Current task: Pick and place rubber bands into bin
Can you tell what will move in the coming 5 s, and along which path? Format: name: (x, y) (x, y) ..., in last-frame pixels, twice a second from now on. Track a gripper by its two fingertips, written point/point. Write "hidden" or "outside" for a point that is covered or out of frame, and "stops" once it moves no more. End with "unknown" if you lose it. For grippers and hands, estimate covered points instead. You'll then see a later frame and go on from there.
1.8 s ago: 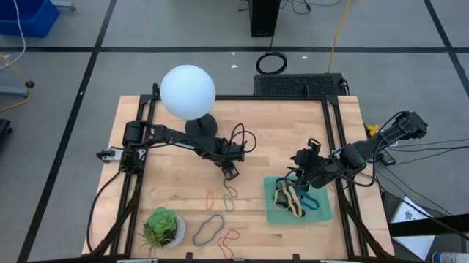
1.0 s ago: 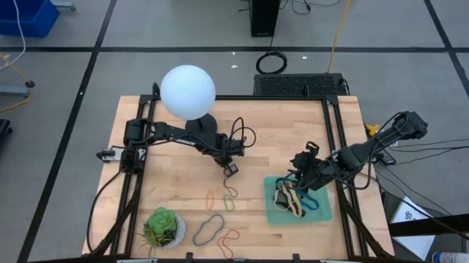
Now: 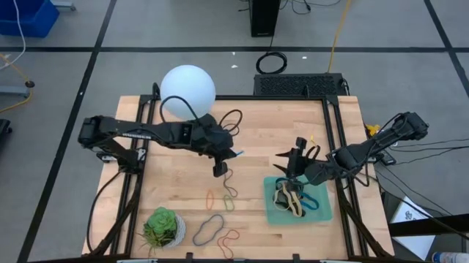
small light-blue rubber band: (240, 153) (246, 157) (247, 158) (246, 159) (247, 159) (257, 156) (277, 158) (292, 180) hidden hidden hidden
robot's left gripper: (236, 155)/(237, 155) (243, 159)/(243, 159) (243, 160)/(243, 160) (243, 161)/(243, 162) (243, 160)/(243, 162) (234, 158)/(234, 169) (221, 155)/(222, 166) stops
robot's right gripper: (274, 164)/(276, 156) (261, 162)/(262, 153) (249, 159)/(250, 151) (243, 160)/(244, 154) (243, 157)/(243, 157) (249, 154)/(249, 153) (278, 157)/(278, 157) (298, 189)/(298, 189) (303, 191)/(303, 191) (303, 191)/(304, 190) (304, 193)/(308, 186)

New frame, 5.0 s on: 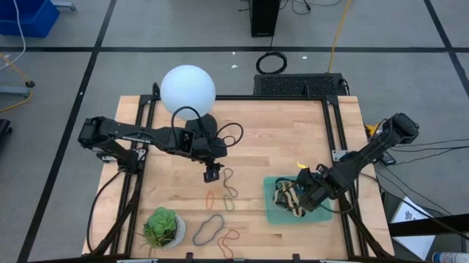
brown rubber band: (229, 183) (229, 183) (229, 183) (229, 183) (229, 183) (229, 183) (229, 183) (230, 184) (234, 182) (244, 174) (252, 168)
robot's left gripper: (222, 154)/(224, 165) (225, 156)/(224, 168) (233, 171)/(226, 181) (232, 182)/(224, 190) (229, 182)/(221, 190) (226, 185)/(219, 192) (225, 188)/(223, 189) (225, 188)/(225, 189) (230, 181)/(230, 181) (246, 163)/(246, 163) (252, 161)/(252, 161)
robot's right gripper: (304, 193)/(308, 186) (298, 181)/(301, 174) (291, 176)/(294, 168) (287, 172)/(290, 164) (285, 173)/(288, 165) (284, 173)/(287, 166) (284, 173)/(287, 166) (284, 173)/(287, 166) (283, 174)/(286, 166) (275, 176)/(275, 167) (264, 169)/(265, 159)

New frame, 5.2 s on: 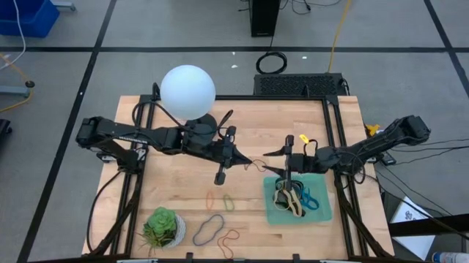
brown rubber band: (255, 165) (257, 167) (256, 167) (256, 167) (255, 169) (261, 166) (278, 165) (289, 174) hidden hidden hidden
robot's left gripper: (252, 161)/(252, 161) (252, 161)/(251, 161) (251, 161)/(251, 162) (251, 161)/(251, 162) (251, 160)/(250, 165) (232, 156)/(231, 166) (219, 156)/(219, 165) (219, 156)/(219, 165) (219, 156)/(219, 165) (219, 156)/(219, 165) (225, 162)/(224, 171)
robot's right gripper: (263, 165)/(263, 155) (254, 167)/(254, 156) (244, 167)/(244, 158) (244, 163)/(244, 163) (244, 163)/(244, 163) (258, 161)/(258, 161) (283, 162)/(283, 162) (299, 188)/(299, 188) (299, 193)/(299, 193) (299, 195)/(300, 191) (298, 190)/(300, 182)

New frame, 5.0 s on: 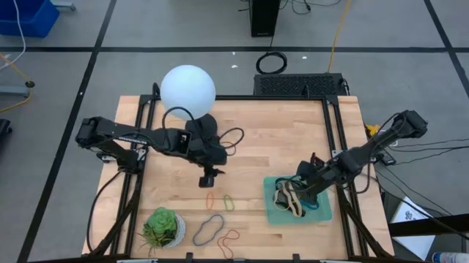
green rubber band: (229, 203) (229, 203) (229, 203) (229, 203) (226, 203) (226, 201) (239, 191) (239, 185) (241, 183) (243, 182) (245, 181)
robot's left gripper: (226, 163)/(225, 173) (232, 185)/(231, 194) (228, 190)/(228, 199) (226, 194)/(225, 199) (224, 199)/(224, 199) (228, 192)/(228, 192) (242, 182)/(242, 183) (245, 178)/(245, 179) (246, 173)/(246, 174) stops
robot's right gripper: (297, 190)/(300, 181) (297, 188)/(298, 179) (294, 190)/(295, 181) (294, 190)/(295, 182) (294, 190)/(295, 182) (291, 194)/(291, 185) (279, 193)/(276, 182) (252, 186)/(251, 175) (242, 190)/(240, 181) (241, 187)/(240, 184) (241, 186)/(241, 185)

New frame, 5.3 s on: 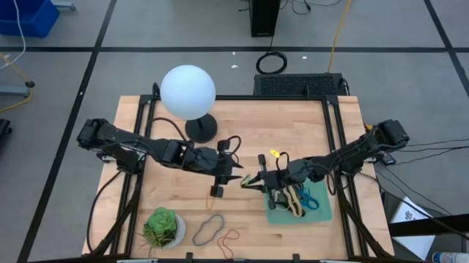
green rubber band: (245, 180) (275, 173) hidden hidden hidden hidden hidden hidden hidden hidden hidden
robot's left gripper: (243, 167)/(242, 176) (217, 164)/(218, 175) (216, 164)/(217, 175) (217, 164)/(218, 175) (218, 164)/(219, 175) (219, 165)/(220, 175) (219, 180)/(217, 191) (214, 187)/(212, 197) (211, 187)/(208, 197) (210, 190)/(209, 195) (210, 193)/(210, 193)
robot's right gripper: (241, 186)/(241, 186) (269, 179)/(269, 179) (301, 187)/(301, 187) (300, 194)/(300, 194) (300, 198)/(300, 197) (301, 196)/(303, 189) (297, 188)/(298, 181) (295, 188)/(296, 181) stops

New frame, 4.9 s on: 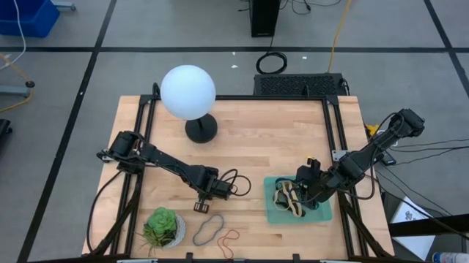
orange rubber band: (209, 200) (207, 197) (224, 184) (238, 182) (240, 181) (241, 179) (242, 178) (243, 177) (267, 166) hidden hidden
robot's left gripper: (210, 193)/(210, 194) (212, 188)/(212, 188) (226, 175)/(226, 175) (243, 173)/(243, 173) (245, 172)/(245, 173) (245, 167)/(245, 168) (245, 166)/(245, 168) (245, 163)/(245, 172) (227, 166)/(227, 178) stops
robot's right gripper: (293, 190)/(295, 182) (293, 190)/(295, 183) (285, 188)/(284, 180) (268, 188)/(266, 179) (251, 184)/(249, 175) (241, 187)/(239, 179) (240, 184)/(239, 182) (239, 183)/(239, 183) (261, 174)/(261, 174) (299, 185)/(299, 185) (306, 196)/(306, 196)

